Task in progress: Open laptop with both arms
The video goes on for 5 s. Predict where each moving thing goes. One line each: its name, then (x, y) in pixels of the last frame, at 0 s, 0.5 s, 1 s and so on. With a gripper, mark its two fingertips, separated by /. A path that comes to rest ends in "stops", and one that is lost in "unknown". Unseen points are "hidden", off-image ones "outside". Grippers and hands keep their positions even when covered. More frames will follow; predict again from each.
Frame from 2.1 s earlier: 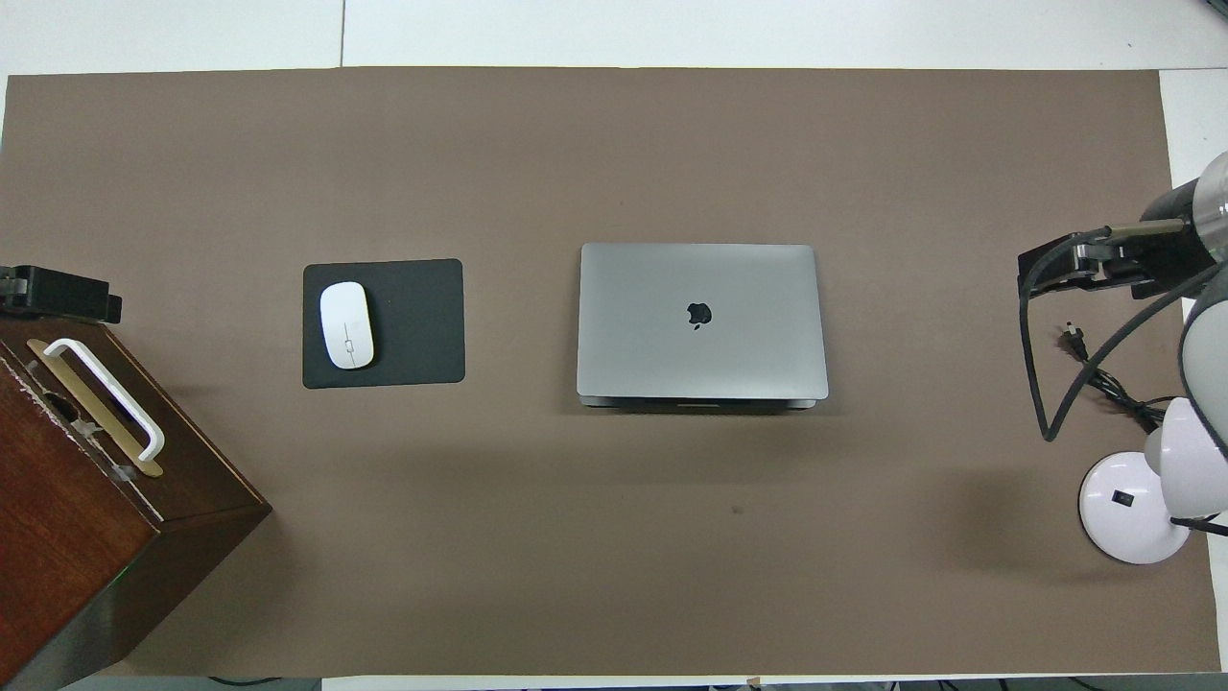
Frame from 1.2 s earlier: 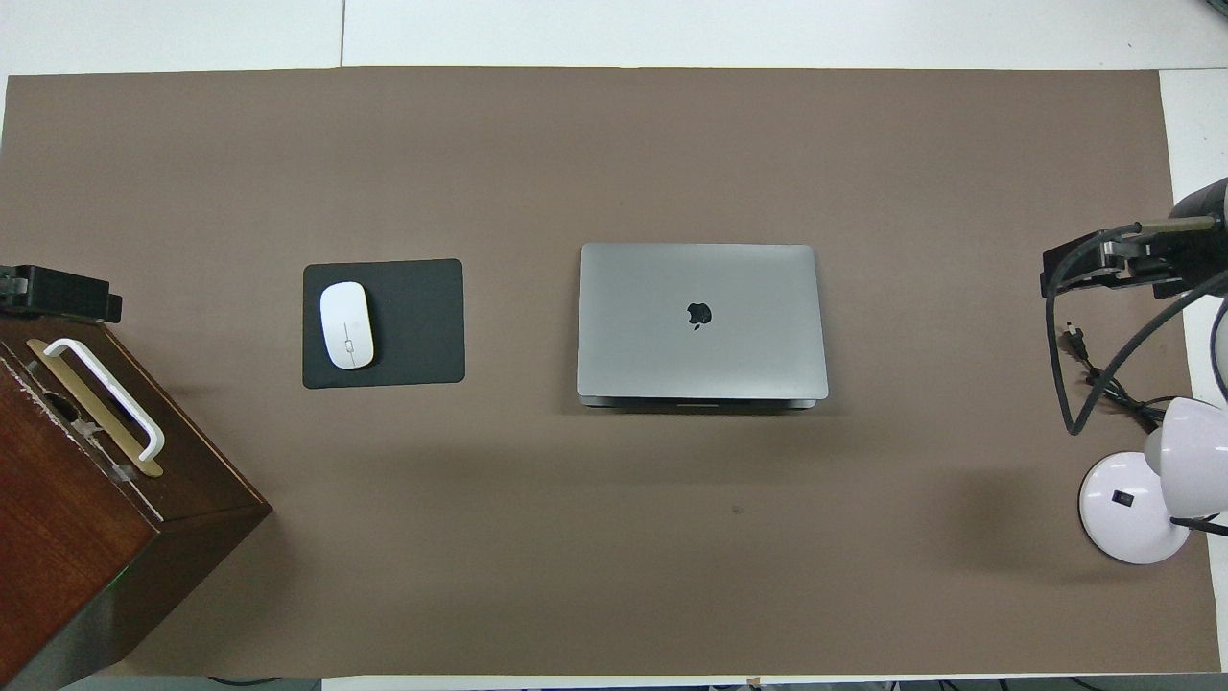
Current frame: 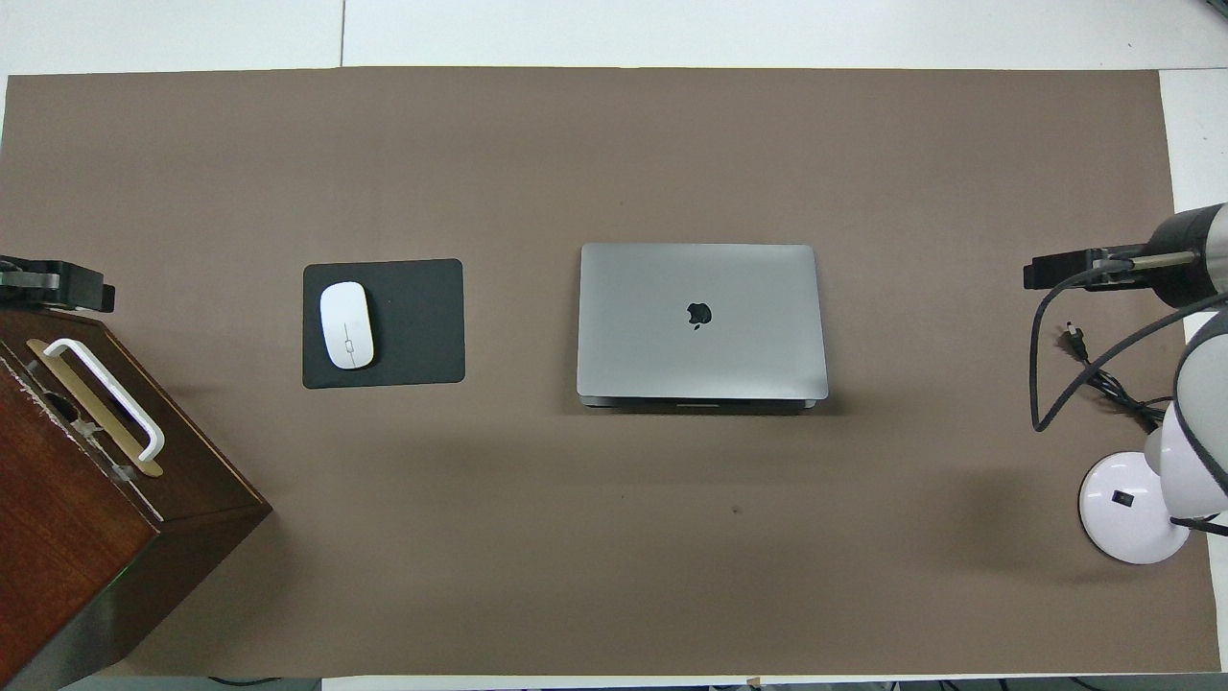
robot's left gripper: (102, 296)/(39, 295) (79, 270)/(78, 270) (190, 259)/(189, 259) (274, 268)/(273, 267) (350, 284)/(349, 284) (439, 327)/(439, 326) (487, 345)/(486, 345) (529, 388)/(529, 388) (547, 407)/(546, 406) (554, 407)/(554, 406) (576, 396)/(576, 395)
robot's right gripper: (1122, 273)/(1032, 276) (1050, 300)/(977, 292) (1004, 319)/(943, 302) (968, 345)/(918, 321) (884, 364)/(841, 328) (817, 378)/(779, 336) (793, 408)/(756, 362) (775, 436)/(739, 388) (780, 432)/(744, 384) stops

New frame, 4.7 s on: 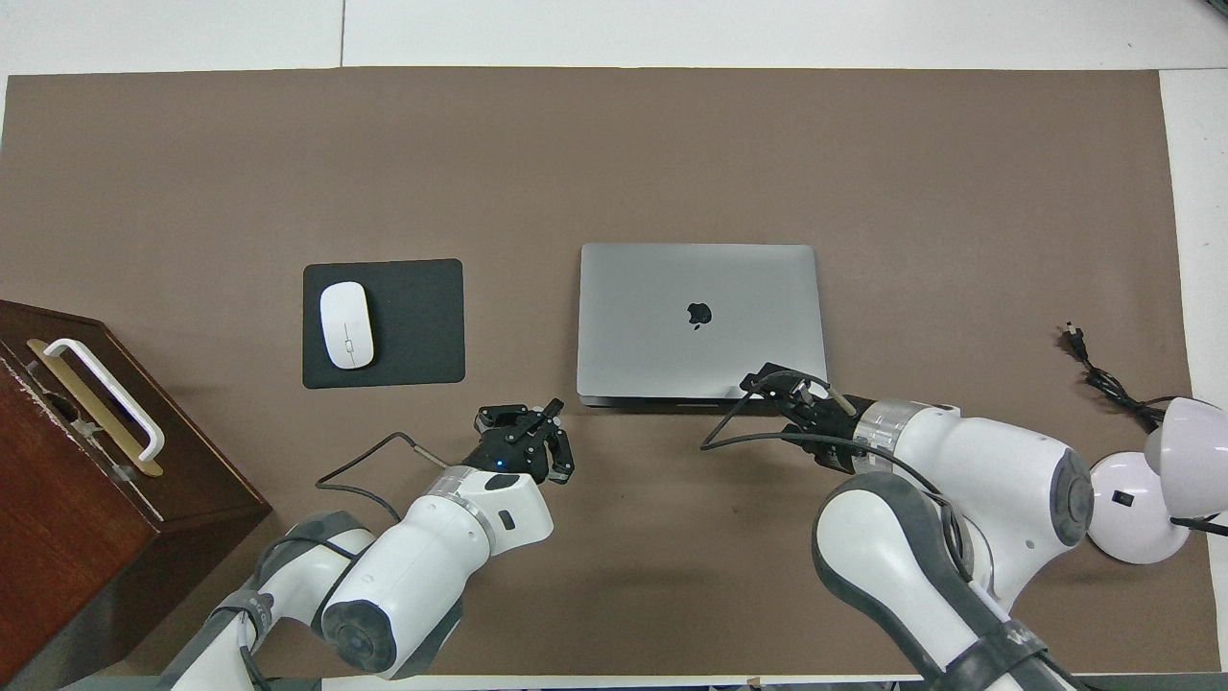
robot's left gripper: (559, 402)/(559, 402) (583, 394)/(583, 394) (587, 385)/(586, 385) stops
robot's right gripper: (783, 428)/(746, 382) (783, 422)/(746, 378) (786, 411)/(748, 367) (783, 404)/(745, 360) (783, 404)/(745, 360) (783, 403)/(745, 360) (773, 389)/(739, 344) (757, 347)/(726, 302) (754, 314)/(725, 268) (743, 277)/(714, 228) (736, 247)/(709, 196)

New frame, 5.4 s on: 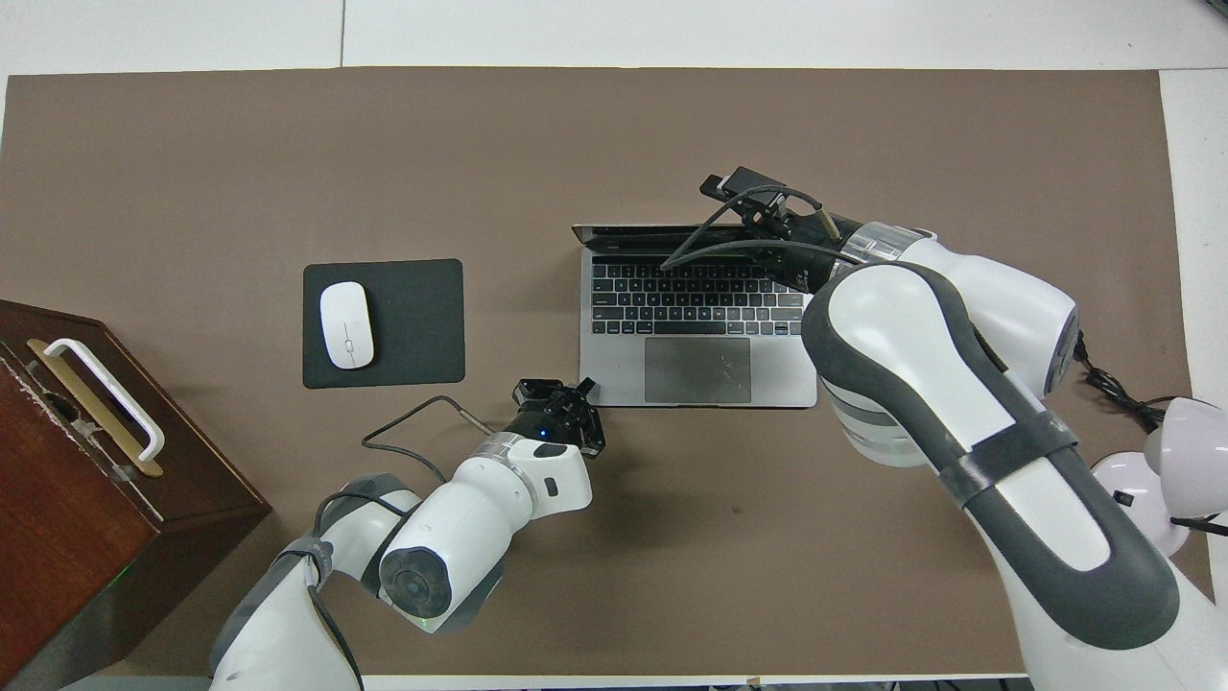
silver laptop: (702, 315) (704, 292) (706, 281) stops
robot's left gripper: (590, 381)/(589, 381) (590, 381)/(589, 381) (590, 381)/(589, 381) (590, 381)/(589, 381) (590, 381)/(589, 381) (583, 364)/(582, 364) (543, 320)/(542, 320) (454, 286)/(437, 280) (326, 270)/(252, 255) (182, 288)/(83, 287) (136, 288)/(35, 293)
robot's right gripper: (734, 237)/(707, 185) (727, 190)/(700, 134) (718, 175)/(691, 118) (704, 163)/(677, 104) (661, 118)/(639, 33) (854, 104)/(811, 66) (1101, 217)/(1009, 224) (1174, 180)/(1067, 189) (1138, 228)/(1036, 233) (1137, 249)/(1035, 255) (1133, 254)/(1032, 260)

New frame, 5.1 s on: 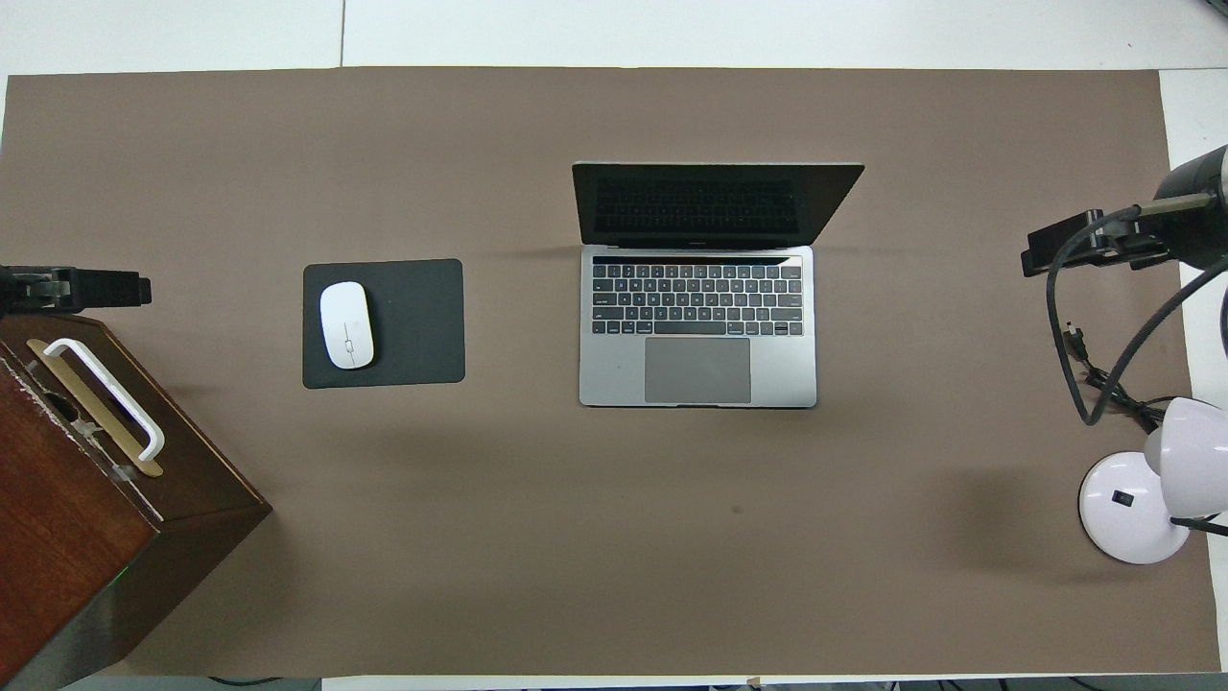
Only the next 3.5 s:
robot's left gripper: (137, 288)/(37, 292) (111, 328)/(3, 332) (133, 338)/(27, 339) stops
robot's right gripper: (1132, 256)/(1031, 262) (1167, 260)/(1060, 269) (1161, 257)/(1053, 267) (1161, 253)/(1053, 263) (1200, 240)/(1085, 250) (1191, 223)/(1078, 232) (1225, 232)/(1109, 238) (1210, 264)/(1100, 267)

